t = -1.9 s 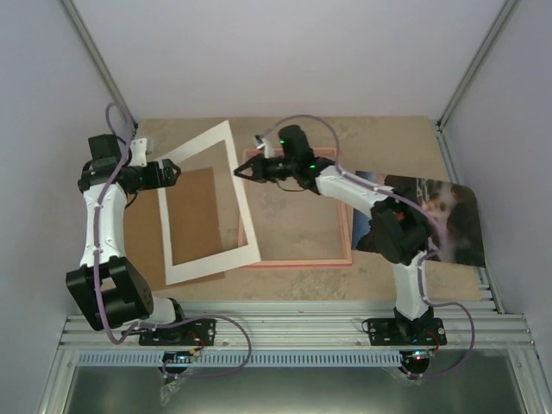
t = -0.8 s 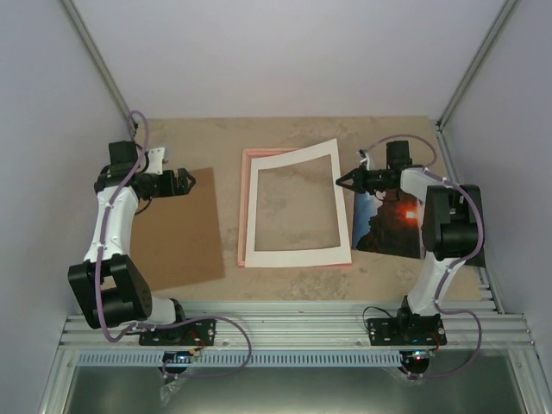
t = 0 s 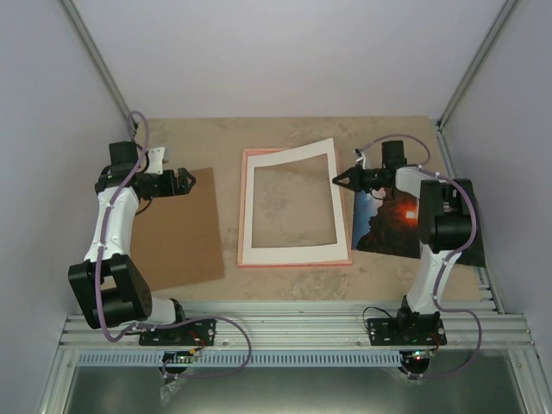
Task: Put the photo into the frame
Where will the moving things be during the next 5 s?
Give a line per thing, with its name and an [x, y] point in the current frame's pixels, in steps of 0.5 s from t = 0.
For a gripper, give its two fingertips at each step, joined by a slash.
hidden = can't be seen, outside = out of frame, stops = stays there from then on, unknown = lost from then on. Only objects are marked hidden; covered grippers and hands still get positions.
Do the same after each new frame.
robot's left gripper: [168, 184]/[195, 180] [168, 184]/[195, 180] [168, 185]/[195, 181] [168, 185]/[195, 181] [171, 186]/[198, 183] [171, 186]/[198, 183] [165, 183]/[193, 182] [179, 175]/[208, 183] [225, 198]/[248, 216] [299, 221]/[309, 252] [328, 232]/[333, 264]
robot's right gripper: [334, 181]/[334, 181] [333, 181]/[333, 181] [331, 181]/[332, 181] [333, 180]/[333, 180] [332, 182]/[333, 182] [328, 186]/[332, 188] [328, 178]/[345, 181] [356, 182]/[375, 173] [371, 232]/[388, 218] [409, 225]/[429, 214] [403, 229]/[422, 221]

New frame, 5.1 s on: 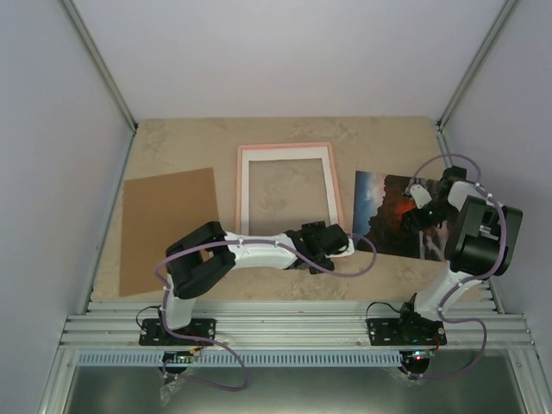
white mat border: [289, 200] [283, 193] [278, 185] [274, 180] stops
pink picture frame: [289, 201] [283, 193] [278, 186] [274, 181] stops
sunset photo: [416, 217] [416, 217] [416, 217] [416, 217] [416, 217] [419, 215] [420, 215] [419, 215] [415, 212] [401, 221] [385, 231]
robot's left gripper: [318, 228]/[325, 258] [286, 205]/[301, 233] [338, 193]/[362, 215] [354, 207]/[383, 212] [350, 220]/[377, 217] [368, 220]/[393, 213] [379, 217]/[402, 209] [380, 217]/[397, 210] [372, 211]/[387, 207] [363, 198]/[377, 204] [347, 206]/[359, 215]
robot's right gripper: [400, 229]/[418, 220] [369, 226]/[383, 215] [400, 209]/[420, 202] [420, 225]/[437, 221] [427, 221]/[436, 219] [424, 218]/[432, 215] [422, 216]/[430, 214] [419, 214]/[427, 211] [416, 191]/[438, 185] [422, 165]/[441, 146] [401, 195]/[412, 180]

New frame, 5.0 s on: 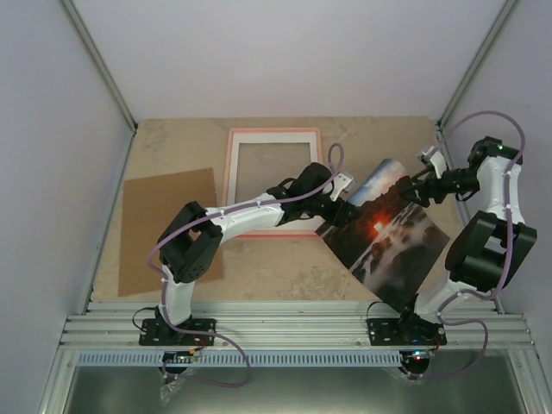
sunset photo: [385, 231] [381, 231] [374, 229] [358, 214] [343, 203] [333, 211] [324, 213] [276, 129] [256, 131] [249, 149] [263, 158]
robot's left gripper: [347, 207]/[359, 215] [349, 200]/[360, 211] [345, 205]/[355, 216] [305, 164]/[326, 185] [297, 163]/[307, 186] [283, 149]/[295, 180] [286, 180]/[287, 182] [248, 92]/[248, 92] [243, 86]/[244, 86] [254, 178]/[254, 178] [265, 200]/[265, 200]
robot's right gripper: [401, 195]/[412, 180] [397, 192]/[407, 177] [391, 192]/[397, 180] [388, 172]/[388, 172] [367, 175]/[367, 174] [359, 182]/[359, 181] [354, 183]/[354, 182] [355, 185]/[368, 157] [369, 168]/[387, 145] [369, 169]/[384, 147] [368, 173]/[383, 152]

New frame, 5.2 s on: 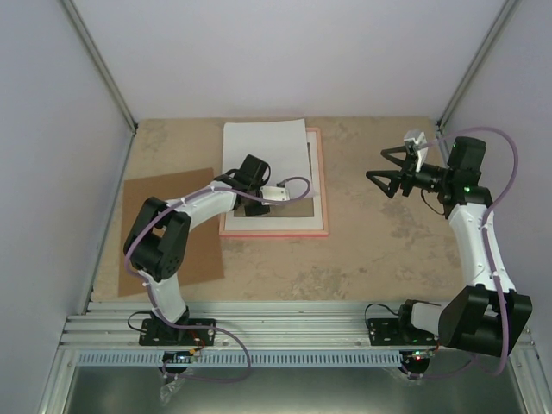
sunset photo: [268, 161] [268, 167] [270, 161] [273, 161] [275, 162] [278, 168] [277, 169] [277, 172] [277, 177] stops
robot's left gripper: [266, 201]/[266, 201] [267, 207]/[267, 208] [271, 199]/[271, 199] [273, 199]/[273, 199] [274, 197]/[274, 197] [276, 205]/[276, 205] [273, 203]/[273, 203] [272, 199]/[273, 212] [266, 181]/[275, 211] [226, 163]/[249, 172] [219, 171]/[233, 170]
robot's right gripper: [368, 173]/[382, 153] [368, 172]/[382, 152] [368, 174]/[382, 153] [368, 175]/[381, 154] [368, 175]/[382, 154] [368, 175]/[382, 154] [368, 175]/[382, 154] [368, 175]/[382, 154] [368, 170]/[384, 154] [338, 161]/[350, 156] [321, 168]/[329, 169]

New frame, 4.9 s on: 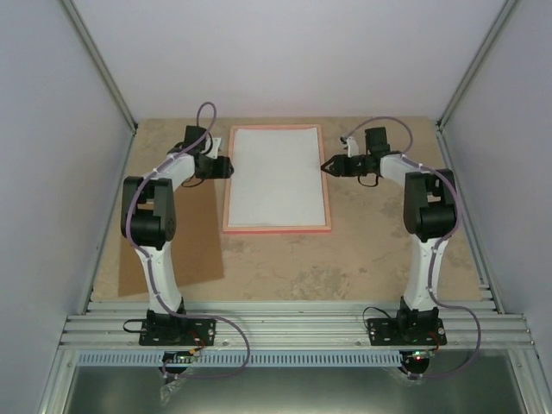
pink picture frame: [276, 178] [278, 181] [291, 192] [311, 206] stops
sunset photo: [277, 177] [278, 180] [292, 191] [311, 205] stops
brown backing board: [170, 229] [170, 229] [170, 229] [170, 229] [170, 229] [170, 229] [171, 229] [177, 225] [182, 222] [215, 211] [228, 208]
robot's left gripper: [218, 171]/[233, 171] [227, 176]/[233, 175] [246, 192]/[251, 192] [234, 185]/[257, 190] [144, 205]/[173, 201] [115, 240]/[144, 232] [119, 247]/[144, 240] [130, 239]/[150, 236] [134, 235]/[151, 232] [174, 226]/[188, 226] [185, 222]/[199, 220]
robot's right gripper: [322, 168]/[330, 168] [322, 174]/[326, 175] [345, 197]/[349, 198] [361, 187]/[374, 190] [283, 173]/[295, 165] [217, 218]/[235, 211] [210, 224]/[232, 219] [206, 223]/[225, 221] [210, 215]/[227, 217] [223, 197]/[237, 198] [267, 192]/[281, 191]

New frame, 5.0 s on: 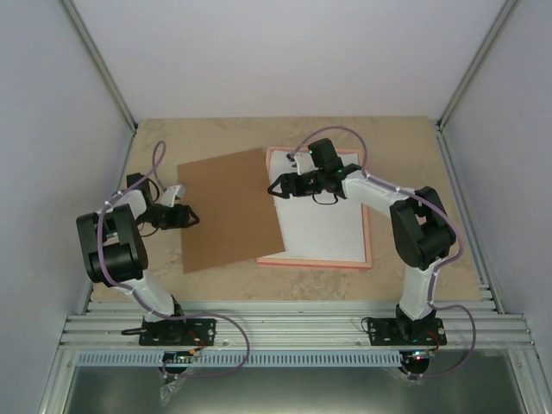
brown backing board: [229, 208] [227, 208] [223, 206] [216, 201] [222, 140] [247, 78] [227, 100] [201, 128] [184, 139] [188, 134] [219, 128]
robot's left gripper: [184, 222]/[198, 220] [184, 221]/[198, 219] [186, 219]/[198, 217] [189, 215]/[201, 213] [147, 156]/[172, 154] [130, 128]/[148, 115] [148, 106]/[154, 89] [150, 136]/[155, 118] [156, 145]/[157, 142] [157, 141]/[157, 140] [184, 136]/[185, 136]
robot's right gripper: [269, 191]/[283, 190] [268, 209]/[279, 209] [262, 205]/[267, 207] [258, 196]/[258, 197] [262, 144]/[263, 144] [288, 96]/[289, 95] [254, 117]/[255, 116] [198, 152]/[198, 151] [189, 160]/[189, 159] [196, 184]/[205, 144] [308, 129]/[323, 100]

